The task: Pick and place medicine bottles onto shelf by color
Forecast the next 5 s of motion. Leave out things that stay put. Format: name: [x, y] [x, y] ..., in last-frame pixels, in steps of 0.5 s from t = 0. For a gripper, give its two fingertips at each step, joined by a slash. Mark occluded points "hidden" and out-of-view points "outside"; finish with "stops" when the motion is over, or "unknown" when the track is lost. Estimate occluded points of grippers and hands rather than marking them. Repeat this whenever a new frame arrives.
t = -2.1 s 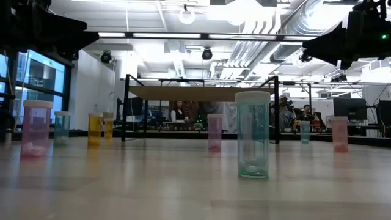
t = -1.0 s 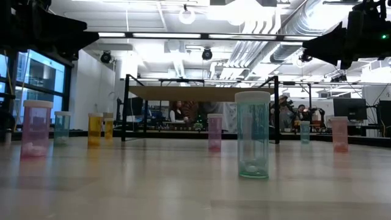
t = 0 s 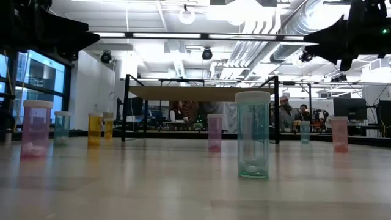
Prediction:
red pill bottle: [340, 134] [340, 134] [340, 134] [340, 134] [340, 134] [340, 134] [340, 134] [340, 134] [340, 134] [310, 102] [269, 56]
robot's right gripper: [303, 39]/[304, 49] [304, 29]/[304, 40] [298, 29]/[302, 43] [315, 71]/[325, 81] [325, 87]/[339, 96] [331, 106]/[346, 112] [330, 117]/[345, 121] [331, 127]/[345, 129] [332, 128]/[340, 128] [300, 96]/[307, 99] [264, 51]/[269, 55]

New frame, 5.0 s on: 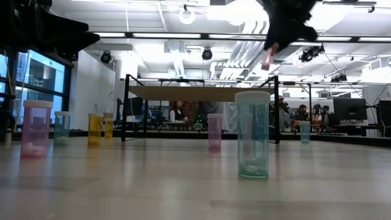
red pill bottle: [269, 56] [261, 42] [253, 56] [249, 77] [248, 81] [246, 84] stops
robot's right gripper: [264, 51]/[269, 55] [257, 38]/[262, 40] [249, 56]/[253, 57] [246, 75]/[250, 76] [245, 80]/[250, 81] [242, 83]/[247, 84] [244, 83]/[248, 84] stops

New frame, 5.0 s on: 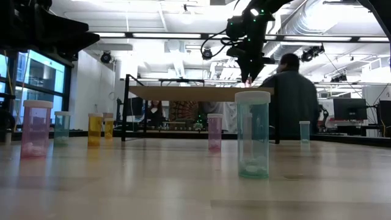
robot's right gripper: [245, 83]/[250, 84] [245, 83]/[251, 84] [245, 83]/[250, 84] [245, 84]/[252, 84] [244, 84]/[252, 84] [241, 76]/[248, 76] [237, 51]/[244, 53] [240, 38]/[245, 40] [244, 14]/[249, 16] [271, 8]/[277, 9] [285, 23]/[292, 27]

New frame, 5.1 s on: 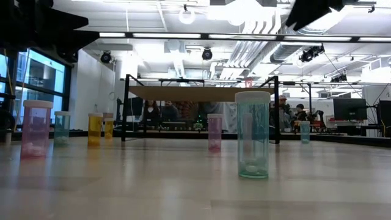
amber pill bottle: [95, 130] [95, 130] [95, 130] [95, 130] [95, 130] [95, 130] [95, 130] [95, 130] [95, 130] [95, 130] [109, 108]
robot's left gripper: [102, 36]/[92, 25] [99, 13]/outside [110, 17]/[105, 2] [119, 49]/[118, 39] [111, 71]/[109, 65] [108, 87]/[105, 84] [103, 106]/[99, 106] [103, 118]/[100, 119] [103, 123]/[100, 125] [102, 123]/[100, 125] [114, 108]/[112, 107]
robot's right gripper: [288, 28]/[295, 32] [295, 30]/[302, 35] [292, 17]/[299, 24] [292, 18]/[299, 24] [291, 20]/[299, 26] [290, 24]/[297, 29] stops

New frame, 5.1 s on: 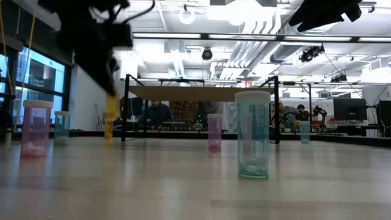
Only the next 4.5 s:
amber pill bottle: [112, 102] [142, 55] [157, 33] [163, 36] [159, 64] [160, 71] [160, 78] [158, 84] [158, 86] [158, 88]
robot's left gripper: [120, 97]/[118, 95] [146, 49]/[146, 46] [155, 25]/[156, 24] [158, 33]/[160, 32] [157, 60]/[159, 60] [159, 76]/[160, 76] [156, 76]/[158, 74] [154, 80]/[157, 79] stops

